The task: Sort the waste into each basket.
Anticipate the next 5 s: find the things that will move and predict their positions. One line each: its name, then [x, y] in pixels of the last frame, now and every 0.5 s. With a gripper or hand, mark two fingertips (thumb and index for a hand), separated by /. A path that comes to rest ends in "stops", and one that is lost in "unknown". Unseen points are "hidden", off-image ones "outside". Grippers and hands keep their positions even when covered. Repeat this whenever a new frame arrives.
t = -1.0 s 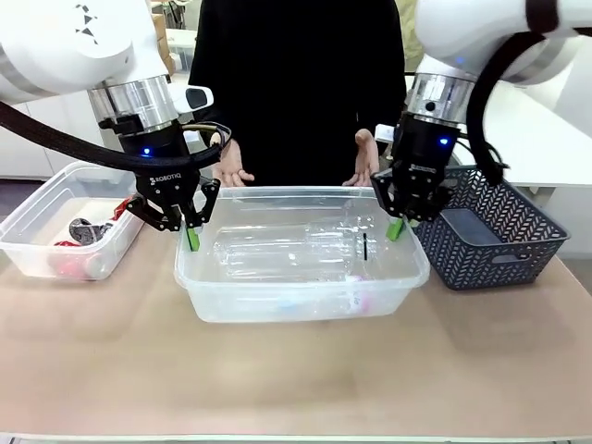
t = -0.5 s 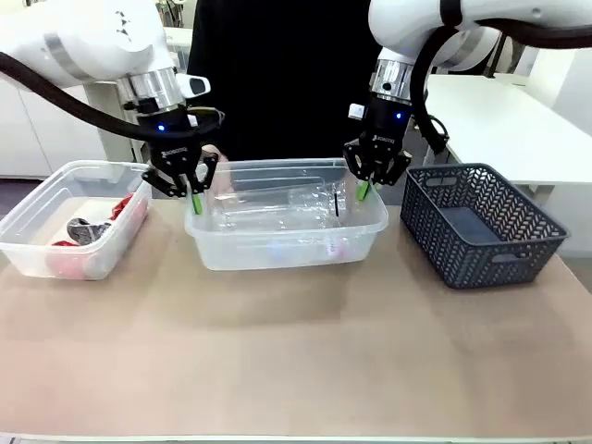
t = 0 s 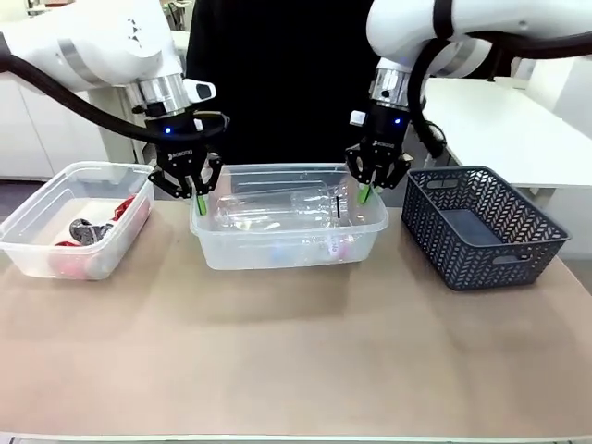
clear plastic bin with bottles: [289, 217] [287, 216] [286, 214] [285, 211] [285, 209] [282, 199] [278, 189] [275, 179] [221, 209] [189, 226] [183, 229]
clear plastic bottle with black ring: [284, 210] [282, 208] [282, 207] [282, 205] [283, 203] [281, 192] [279, 181] [278, 170] [228, 198] [197, 217] [192, 220]
hand on the left: [222, 168]/[228, 203] [220, 167]/[226, 201] [220, 164]/[226, 198] [224, 160]/[228, 193] [228, 156]/[230, 188] [221, 149]/[224, 180] [214, 142]/[217, 172] [207, 135]/[211, 164] [233, 152]/[230, 172] [231, 166]/[222, 181] outside
hand on the right: [353, 166]/[350, 203] [352, 164]/[348, 200] [351, 163]/[347, 197] [351, 162]/[348, 195] [351, 161]/[350, 192] [349, 153]/[347, 186] [348, 144]/[345, 180] [347, 136]/[343, 174] [271, 190]/[275, 211] [320, 185]/[315, 194] [336, 186]/[332, 193]
robot's left gripper: [202, 212]/[200, 213] [201, 212]/[199, 212] [219, 198]/[184, 207] [224, 160]/[189, 174] [221, 160]/[181, 178] [222, 157]/[182, 175] [210, 106]/[181, 148] [94, 92]/[112, 151] [131, 84]/[137, 143] stops
robot's right gripper: [365, 201]/[362, 201] [365, 200]/[362, 200] [374, 182]/[345, 174] [376, 162]/[346, 148] [379, 168]/[344, 154] [379, 168]/[344, 154] [426, 137]/[412, 86] [522, 174]/[521, 116] [504, 163]/[501, 102] stops

